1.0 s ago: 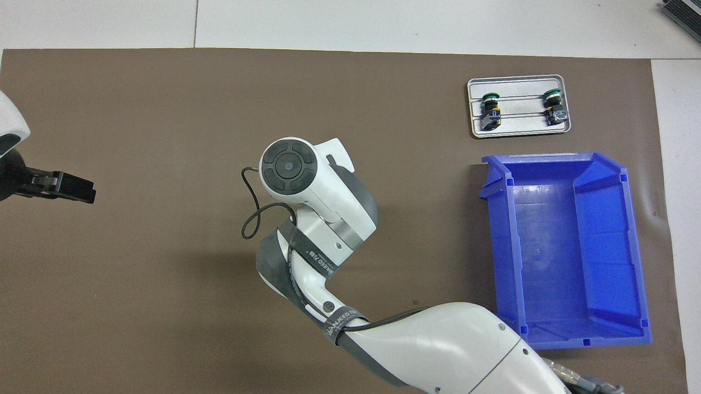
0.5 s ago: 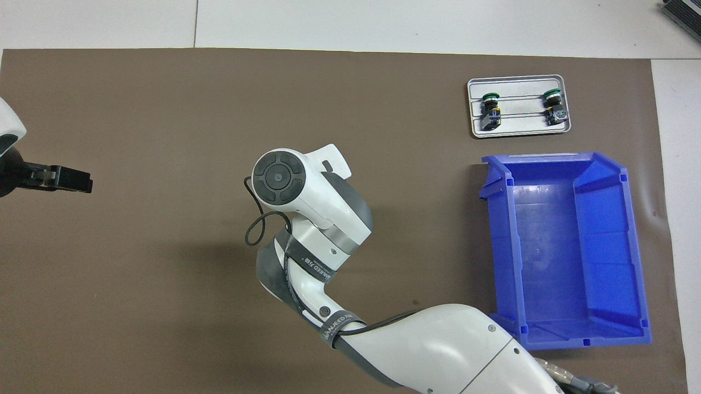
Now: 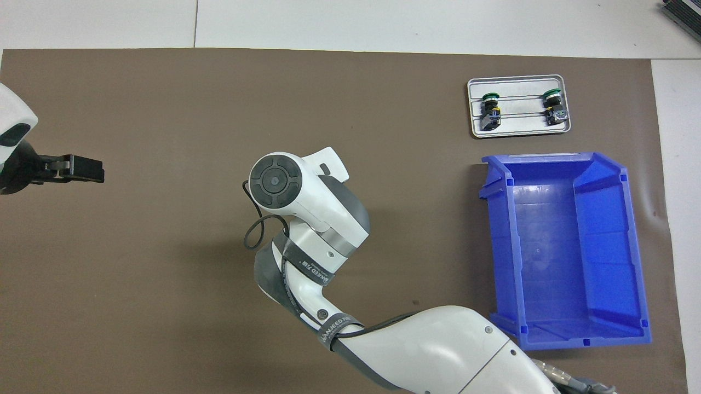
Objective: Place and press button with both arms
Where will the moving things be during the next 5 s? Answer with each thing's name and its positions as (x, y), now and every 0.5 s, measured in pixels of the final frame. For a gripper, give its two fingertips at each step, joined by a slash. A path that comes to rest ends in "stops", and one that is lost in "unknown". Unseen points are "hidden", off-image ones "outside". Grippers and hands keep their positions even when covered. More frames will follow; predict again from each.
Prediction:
robot's left gripper: (97, 175)/(39, 177) (77, 171)/(16, 173) (74, 155)/(12, 156) (87, 168)/(27, 168) (86, 180)/(27, 181) stops
robot's right gripper: (328, 197)/(295, 189) (319, 194)/(302, 191) (344, 172)/(325, 166) (421, 158)/(400, 154) (516, 161)/(494, 164) (553, 167)/(536, 179) (567, 166)/(558, 183) (548, 170)/(545, 188) (535, 172)/(534, 189) (539, 173)/(538, 192) (541, 165)/(539, 197)

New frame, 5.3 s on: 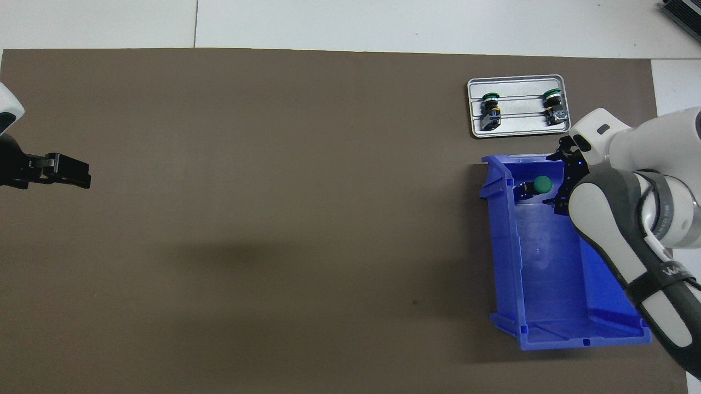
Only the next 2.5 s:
robot's right gripper: (550, 160)/(547, 200) (565, 136)/(548, 177) (538, 147)/(500, 175) (565, 165)/(513, 169) (620, 165)/(559, 161) (646, 177)/(584, 168)

